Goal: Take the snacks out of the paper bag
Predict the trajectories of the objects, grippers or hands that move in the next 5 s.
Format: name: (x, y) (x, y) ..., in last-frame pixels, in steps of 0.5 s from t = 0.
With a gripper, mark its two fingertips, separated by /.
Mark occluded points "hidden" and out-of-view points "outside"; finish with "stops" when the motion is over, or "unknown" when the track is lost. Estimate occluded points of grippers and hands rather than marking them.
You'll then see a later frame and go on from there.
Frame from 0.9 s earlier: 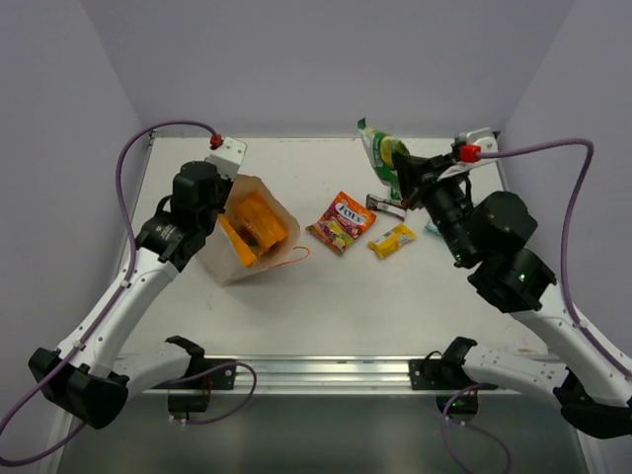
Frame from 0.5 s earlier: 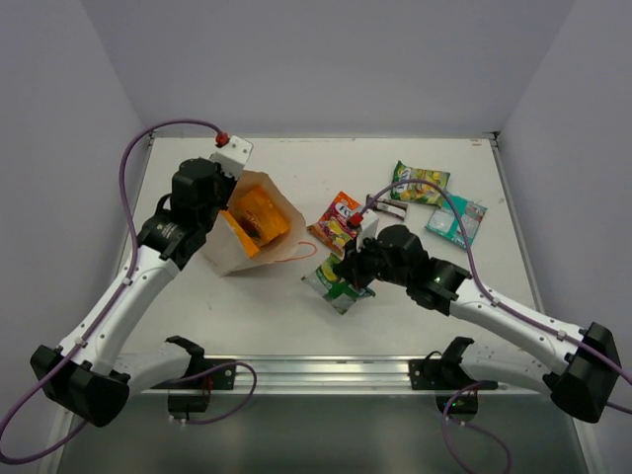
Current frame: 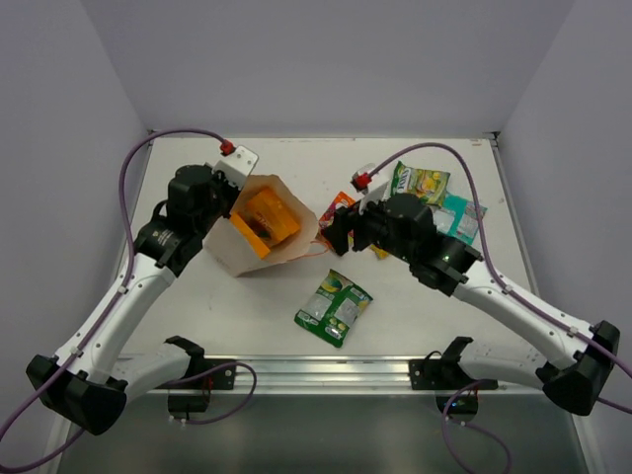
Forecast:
orange snack bag: (269, 217) (271, 218) (269, 219) (267, 217) (281, 195) (326, 185) (389, 269) (393, 275) stops
robot's right gripper: (322, 231)/(344, 216) (268, 203)/(289, 184) (266, 218)/(293, 200) (272, 220)/(274, 218) (281, 194)/(282, 193) (368, 152)/(369, 152) (399, 258)/(400, 258) (404, 246)/(440, 257) (351, 209)/(383, 196) (245, 238)/(269, 214) (235, 262)/(258, 239)

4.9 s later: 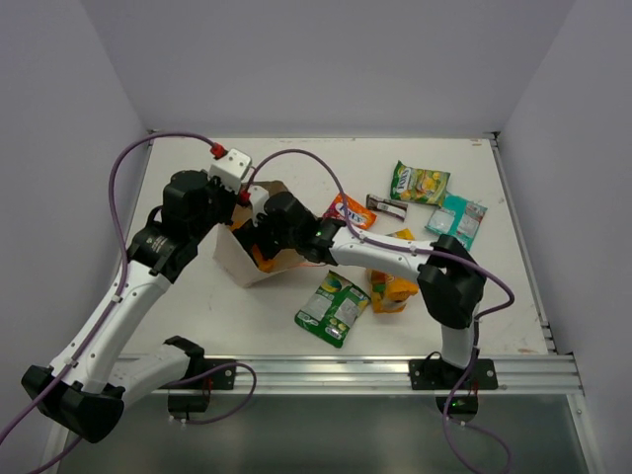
paper bag: (259, 235) (259, 235) (253, 231) (247, 228) (242, 227) (236, 226) (228, 219) (207, 186) (204, 184) stops
orange snack bag: (253, 245) (252, 244) (292, 200) (332, 155) (366, 129) (361, 150) (359, 164) stops
robot's left gripper: (233, 191)/(233, 191) (232, 193)/(232, 193) (228, 192)/(228, 192) (222, 193)/(222, 193) (210, 197)/(210, 197) (194, 197)/(194, 197) (192, 190)/(192, 190) (171, 165)/(171, 165) (148, 158)/(180, 155) (119, 152)/(165, 145) (79, 189)/(135, 184)
robot's right gripper: (235, 261)/(258, 238) (247, 256)/(250, 253) (264, 237)/(266, 234) (295, 195)/(298, 193) (382, 104)/(386, 103) (356, 156)/(360, 156) (354, 126)/(387, 125) (407, 160)/(445, 157) (394, 190)/(428, 186) (438, 188)/(480, 180) (518, 238)/(573, 230)

